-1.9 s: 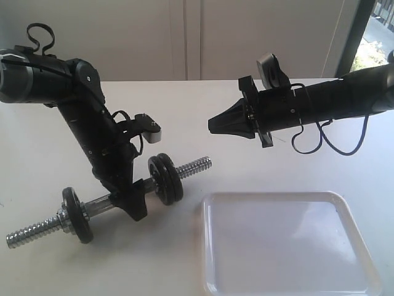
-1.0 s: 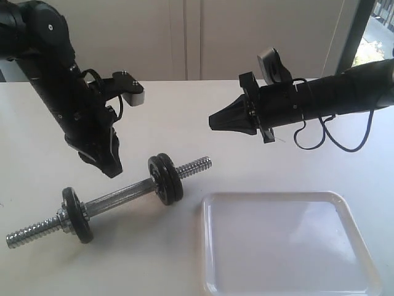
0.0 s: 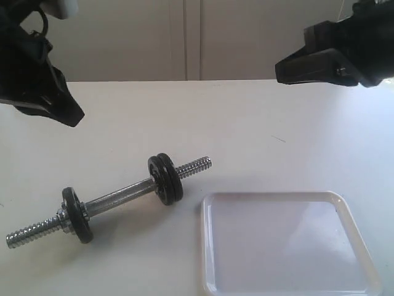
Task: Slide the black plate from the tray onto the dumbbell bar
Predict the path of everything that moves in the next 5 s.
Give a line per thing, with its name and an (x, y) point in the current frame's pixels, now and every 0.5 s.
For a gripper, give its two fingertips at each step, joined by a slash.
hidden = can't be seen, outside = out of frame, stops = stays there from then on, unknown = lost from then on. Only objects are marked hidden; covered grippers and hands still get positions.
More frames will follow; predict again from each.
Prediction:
robot's left gripper: (73, 117)/(76, 118) (15, 128)/(17, 129) outside outside outside outside outside outside outside outside outside
robot's right gripper: (276, 73)/(276, 73) (309, 78)/(309, 78) (322, 90)/(322, 90) (321, 95)/(321, 95) stops

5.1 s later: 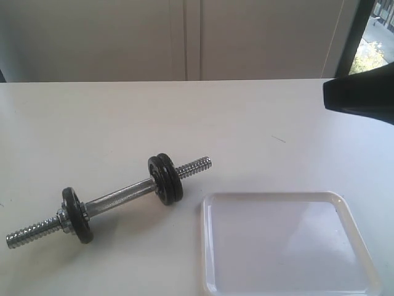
robot's right gripper: (323, 94)/(323, 94) outside outside outside outside outside outside stops

